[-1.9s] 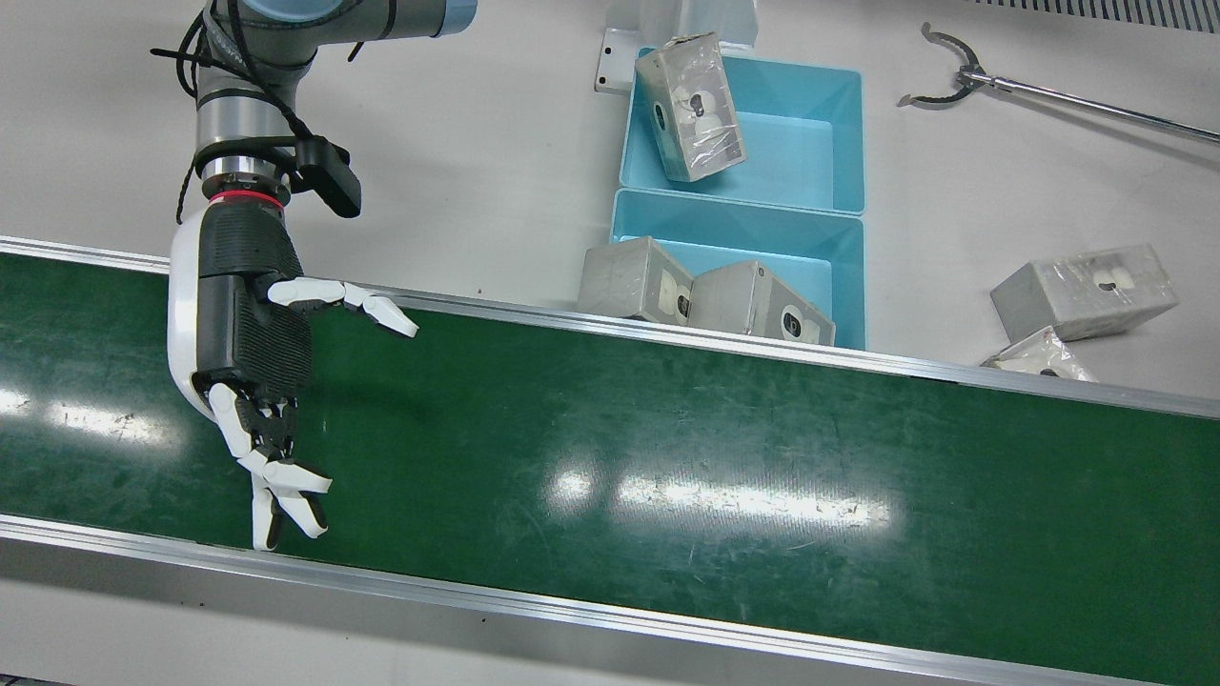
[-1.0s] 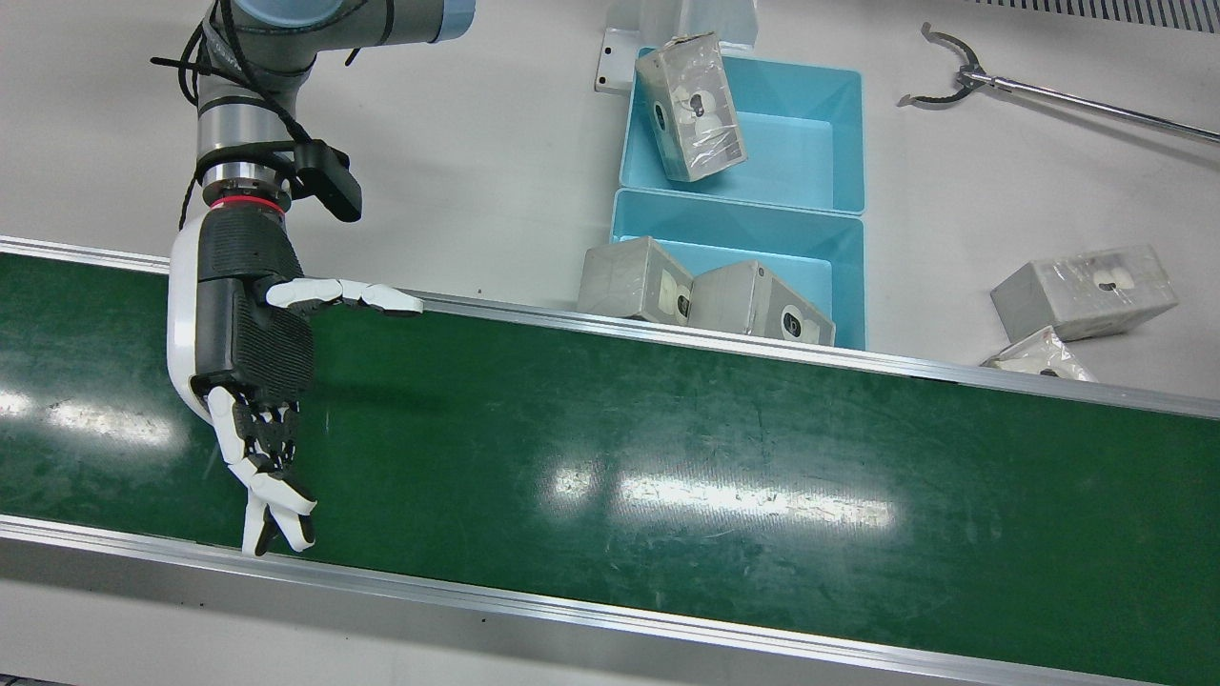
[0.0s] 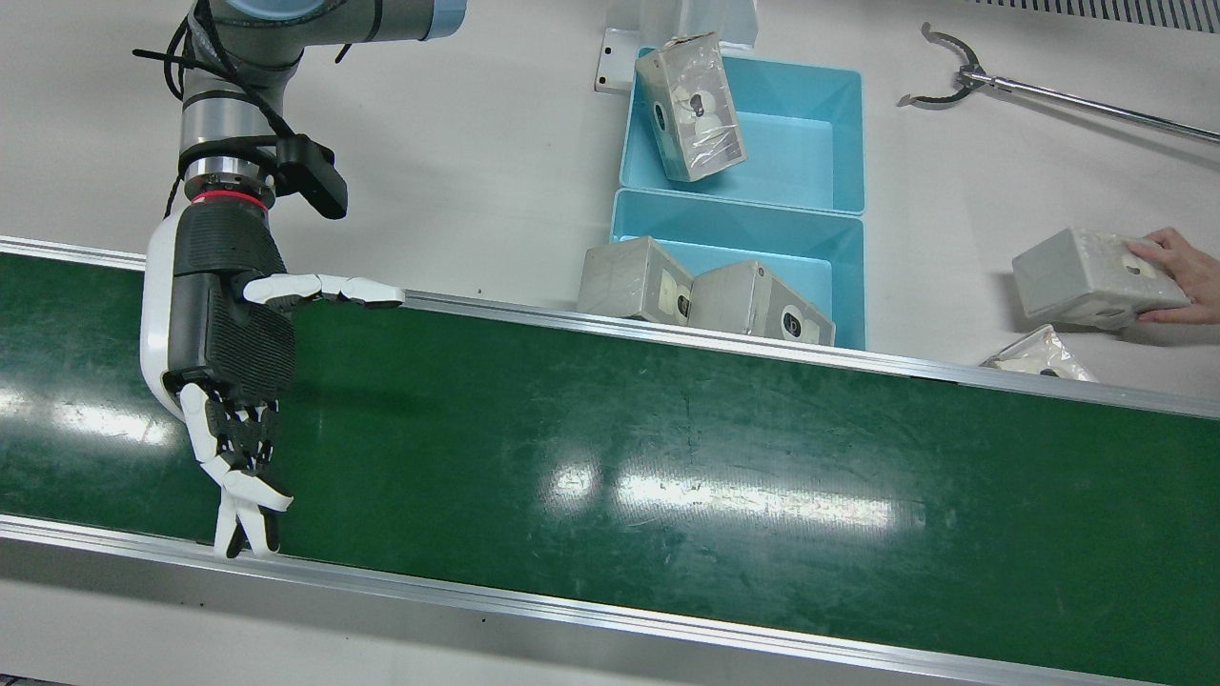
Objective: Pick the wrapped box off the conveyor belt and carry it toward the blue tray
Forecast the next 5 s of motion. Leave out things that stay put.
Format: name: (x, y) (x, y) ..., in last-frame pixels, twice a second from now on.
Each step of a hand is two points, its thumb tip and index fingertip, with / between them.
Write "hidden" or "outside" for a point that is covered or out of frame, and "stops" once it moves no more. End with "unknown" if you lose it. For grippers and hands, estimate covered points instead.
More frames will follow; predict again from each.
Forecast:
plastic-wrapped white box: (1100, 278) (1178, 303) hidden hidden hidden hidden (1211, 540) (1190, 532) (1170, 524) (1127, 515) (1082, 507)
white and black five-fingered robot hand: (404, 297)/(292, 501) (398, 288)/(286, 494) (398, 283)/(293, 478) (405, 285)/(307, 471) (421, 298)/(332, 478) (438, 310)/(358, 485) (449, 318)/(374, 492) (450, 317)/(376, 500) (451, 316)/(377, 507) stops

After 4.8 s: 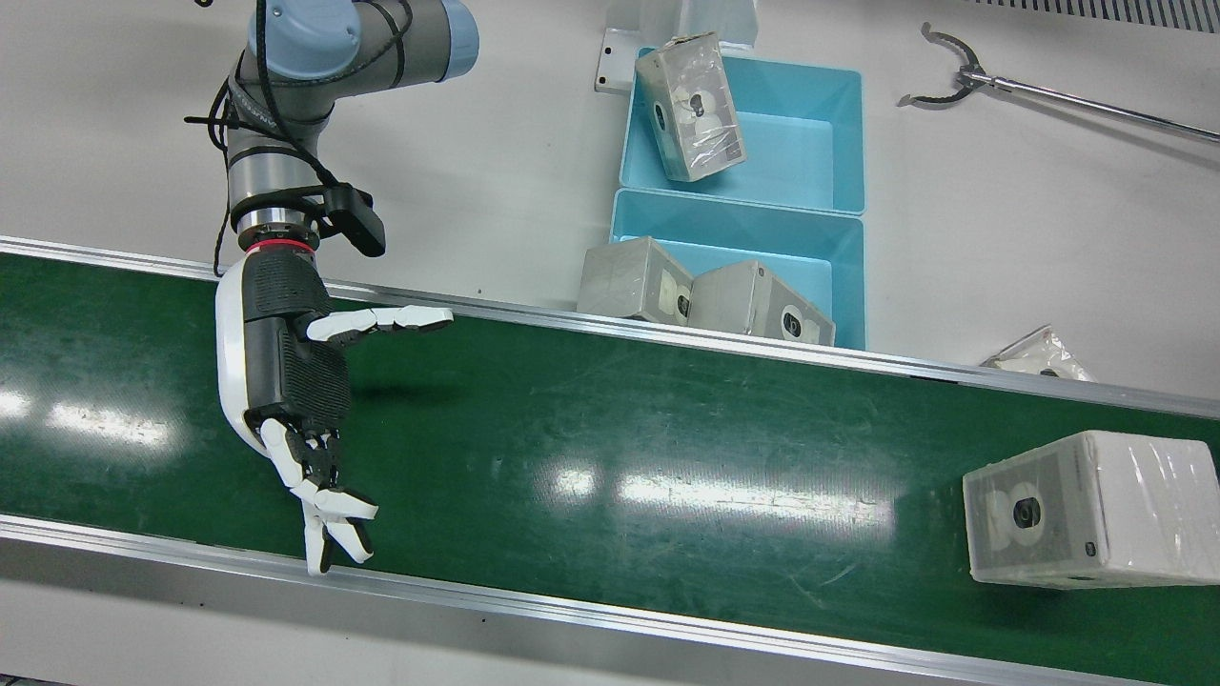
plastic-wrapped white box: (1094, 509) (1057, 504) (1020, 499) (963, 492) (908, 484) (863, 478) (816, 471) (756, 462) (697, 453) (645, 446) (592, 439)
white and black five-fingered robot hand: (452, 314)/(377, 511) (450, 313)/(375, 510) (449, 311)/(373, 509) (445, 308)/(368, 508) (447, 309)/(373, 506) (456, 313)/(385, 504) (464, 316)/(395, 503) stops

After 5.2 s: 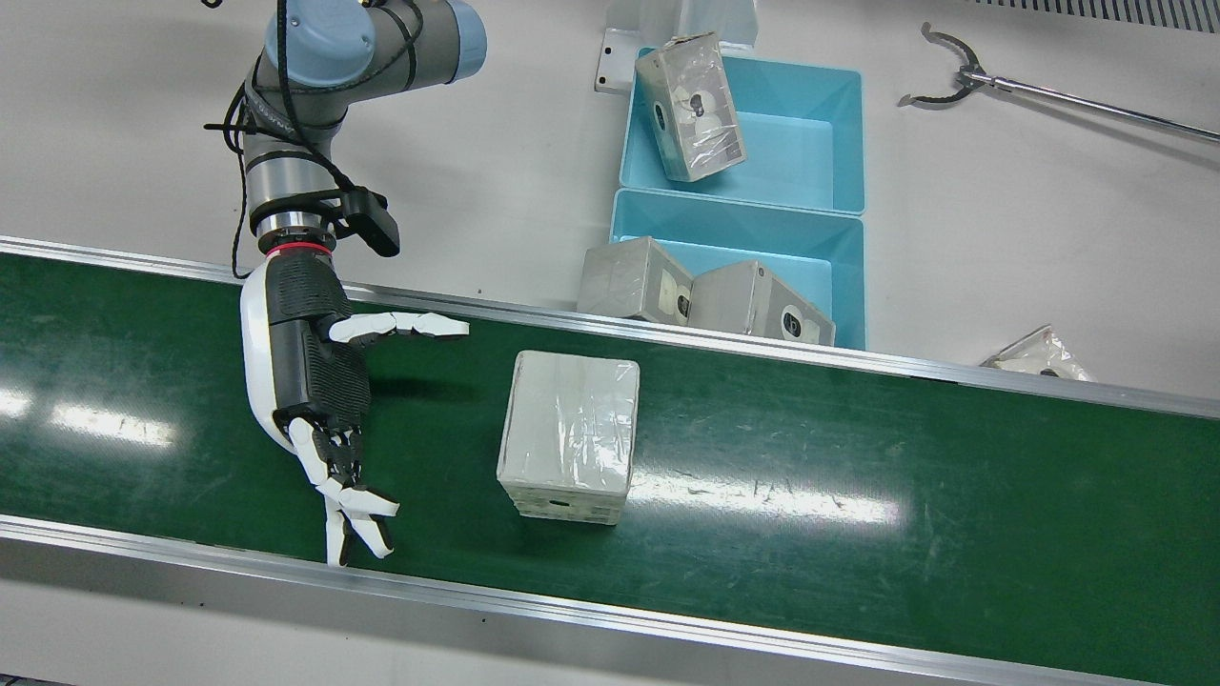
plastic-wrapped white box: (568, 436) (527, 431) (486, 425) (447, 419) (425, 409) (478, 373) (531, 336) (659, 255) (796, 161) (843, 111) (882, 70)
white and black five-fingered robot hand: (469, 328)/(398, 509) (468, 329)/(398, 509) (467, 331)/(398, 509) (466, 332)/(394, 514) (469, 327)/(395, 515) (504, 300)/(463, 465) (538, 273)/(531, 415) (634, 204)/(648, 323) (745, 124)/(769, 222) (791, 82)/(825, 164) (830, 44)/(872, 116)

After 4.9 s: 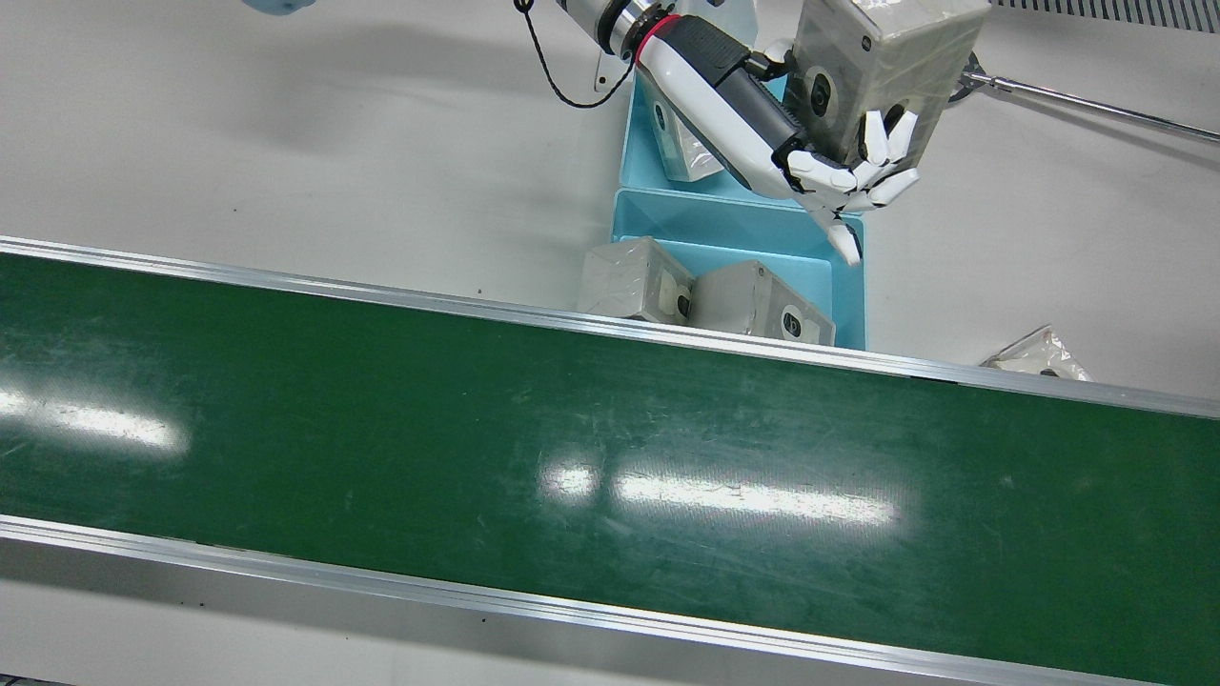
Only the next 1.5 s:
plastic-wrapped white box: (883, 69) (882, 80) (881, 91) (881, 103)
white and black five-fingered robot hand: (831, 46)/(873, 114) (824, 32)/(865, 124) (817, 18)/(857, 133) (810, 4)/(848, 143)

